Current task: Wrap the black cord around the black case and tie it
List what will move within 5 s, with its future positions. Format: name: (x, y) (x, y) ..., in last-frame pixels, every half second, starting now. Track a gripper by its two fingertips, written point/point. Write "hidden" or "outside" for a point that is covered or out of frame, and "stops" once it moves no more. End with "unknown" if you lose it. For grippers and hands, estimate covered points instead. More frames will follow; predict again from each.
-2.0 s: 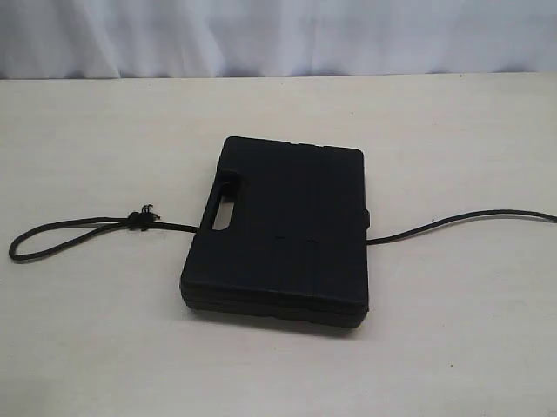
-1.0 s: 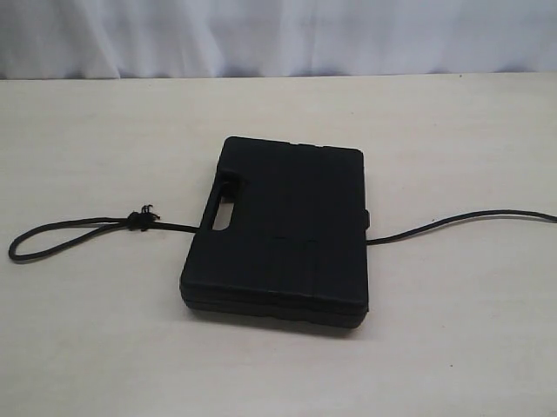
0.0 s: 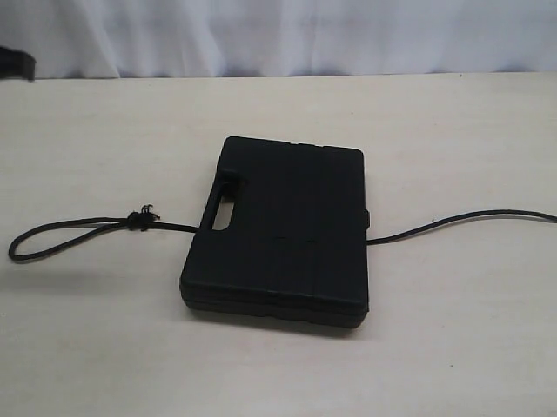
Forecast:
black plastic case: (282, 231) (282, 231) (282, 231) (282, 229) (283, 215) (277, 196) (277, 196) (278, 196) (280, 194) (285, 191) (287, 190)
black cord: (261, 233) (261, 233) (261, 233) (261, 234) (255, 236) (242, 231) stops
left gripper: (33, 59)/(33, 76) (197, 167)/(190, 201) (232, 182)/(214, 212) (238, 178)/(226, 208) (260, 139)/(240, 160) (265, 99)/(252, 122) (265, 99)/(253, 122) (264, 102)/(252, 124) (261, 113)/(247, 128) (269, 111)/(253, 128) (271, 111)/(255, 128)
right gripper: outside outside outside outside outside outside (527, 243)/(535, 215) outside (292, 304)/(383, 222) (242, 293)/(319, 209) (213, 281)/(301, 215)

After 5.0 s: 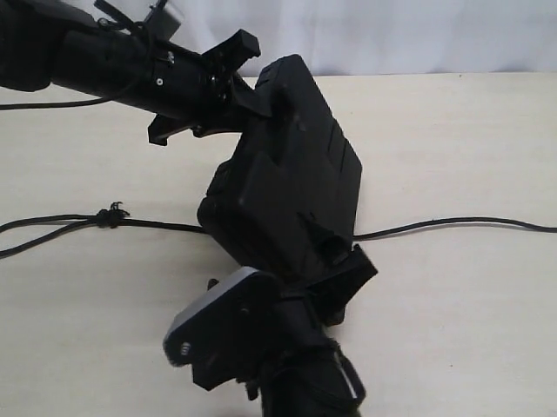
black plastic case: (287, 190) (293, 189) (301, 186) (310, 184) (315, 182) (328, 174) (312, 182) (304, 188) stops
black cord: (242, 231) (242, 231) (243, 233) (243, 235) (239, 222) (315, 218) (336, 218) (349, 215) (357, 213) stops
left gripper: (271, 111)/(255, 128) (272, 109)/(258, 129) (217, 150)/(203, 167) (154, 198)/(139, 210) (116, 156)/(106, 163) (180, 162)/(173, 176) (209, 162)/(203, 177) (237, 155)/(233, 171) (254, 151)/(251, 168) (260, 154)/(257, 170) (250, 125)/(255, 155)
right gripper: (213, 281)/(301, 215) (233, 243)/(306, 200) (250, 227)/(320, 197) (267, 211)/(332, 195) (277, 202)/(339, 193) (291, 195)/(353, 182) (282, 228)/(335, 199) (281, 255)/(313, 220) (388, 76)/(390, 56) (360, 138)/(363, 114) (354, 135)/(363, 111)

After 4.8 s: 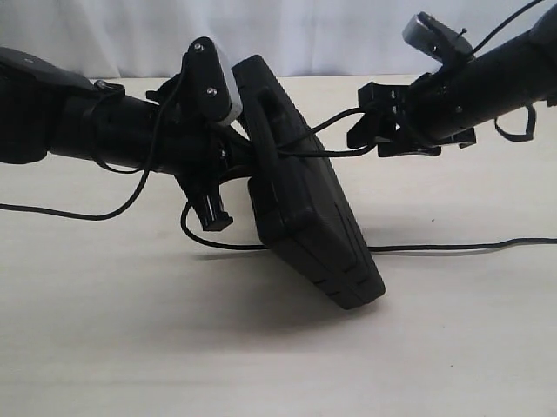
black plastic case: (304, 189) (298, 191) (252, 245) (252, 245) (252, 244) (252, 244) (252, 243) (253, 242) stops
black cord: (360, 213) (360, 209) (366, 208) (366, 208) (366, 208) (367, 207) (368, 207) (368, 205) (368, 204) (368, 193) (365, 179)
left gripper: (262, 155)/(259, 171) (233, 80)/(251, 130) (249, 136)/(263, 179) (263, 144)/(277, 184) (270, 148)/(278, 180) (277, 152)/(280, 175) (284, 156)/(282, 171) (282, 151)/(282, 166) (281, 148)/(282, 162) (285, 148)/(285, 164) (290, 152)/(288, 168)
right gripper: (350, 144)/(363, 113) (361, 122)/(362, 109) (366, 104)/(366, 89) (366, 104)/(366, 89) (370, 102)/(371, 87) (374, 99)/(376, 84) (379, 96)/(380, 82) (485, 174)/(491, 171) (540, 225)/(555, 234) (520, 189)/(534, 190) (498, 138)/(497, 124)

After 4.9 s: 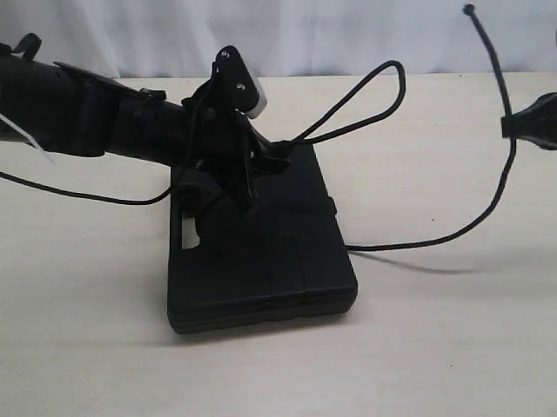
black cord: (367, 178) (358, 180) (349, 182) (339, 184) (339, 182) (338, 180) (338, 178) (339, 179) (339, 181) (341, 192) (344, 208)
left gripper: (290, 149)/(288, 165) (291, 165)/(289, 181) (292, 181)/(289, 196) (293, 197)/(290, 212) (312, 136)/(308, 152) (331, 75)/(327, 92) (344, 26)/(341, 44) (344, 10)/(338, 18) (346, 0)/(339, 0) (304, 32)/(298, 38) (224, 121)/(215, 137)
right gripper: (505, 135)/(504, 120) (471, 153)/(470, 139) (437, 171)/(435, 158) (403, 189)/(401, 176) (395, 173)/(393, 159) (387, 157)/(386, 142) (382, 143)/(386, 126) (405, 75)/(409, 54) (391, 80)/(386, 52) (380, 108)/(375, 79) (404, 74)/(403, 55)

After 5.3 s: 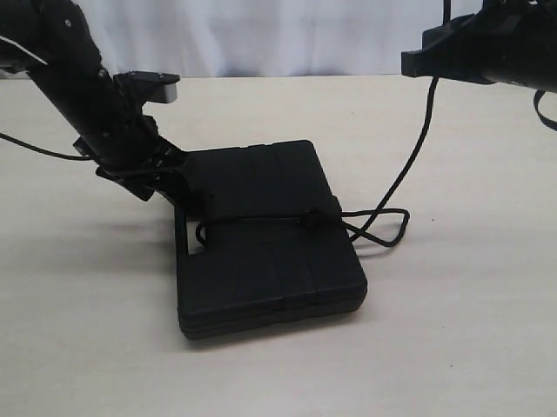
black plastic case: (263, 241) (247, 223) (231, 206) (249, 211) (267, 215) (267, 215) (228, 197) (224, 206) (224, 211) stops
black cord: (344, 208) (339, 197) (335, 186) (348, 189) (361, 191) (362, 193) (335, 200) (333, 207) stops
left gripper: (199, 181)/(188, 202) (194, 165)/(179, 187) (189, 150)/(170, 172) (201, 154)/(185, 179) (212, 157)/(199, 186) (223, 168)/(207, 206) (189, 143)/(176, 172) (182, 152)/(169, 183) (183, 133)/(174, 170) (175, 119)/(169, 159) (123, 150)/(115, 178)
right gripper: (405, 74)/(404, 55) (477, 48)/(474, 33) (550, 23)/(544, 12) outside outside outside outside outside outside outside (549, 238)/(547, 196)

